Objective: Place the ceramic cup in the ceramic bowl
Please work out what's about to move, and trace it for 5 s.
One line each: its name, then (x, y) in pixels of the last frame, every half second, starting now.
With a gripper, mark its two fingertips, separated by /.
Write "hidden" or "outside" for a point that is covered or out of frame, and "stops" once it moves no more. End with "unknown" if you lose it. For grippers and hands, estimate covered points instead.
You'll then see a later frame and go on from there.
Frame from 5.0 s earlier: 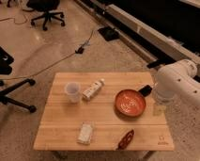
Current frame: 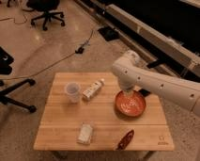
robot's right gripper: (126, 97)/(122, 89) (124, 96)/(119, 88) (123, 96)/(118, 88) (121, 96)/(117, 87) (121, 95)/(116, 87) (120, 95)/(116, 87) (120, 95)/(115, 87) stops

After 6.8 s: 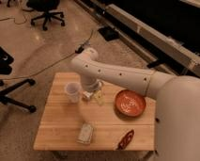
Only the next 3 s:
translucent plastic cup: (73, 92) (73, 92) (73, 92) (74, 93) (75, 94) (76, 94) (77, 95)
robot's right gripper: (98, 104)/(83, 92) (90, 102)/(73, 91) (88, 99)/(71, 89) (87, 100)/(71, 89) (87, 102)/(73, 91) (83, 101)/(77, 96) (80, 99)/(79, 98)

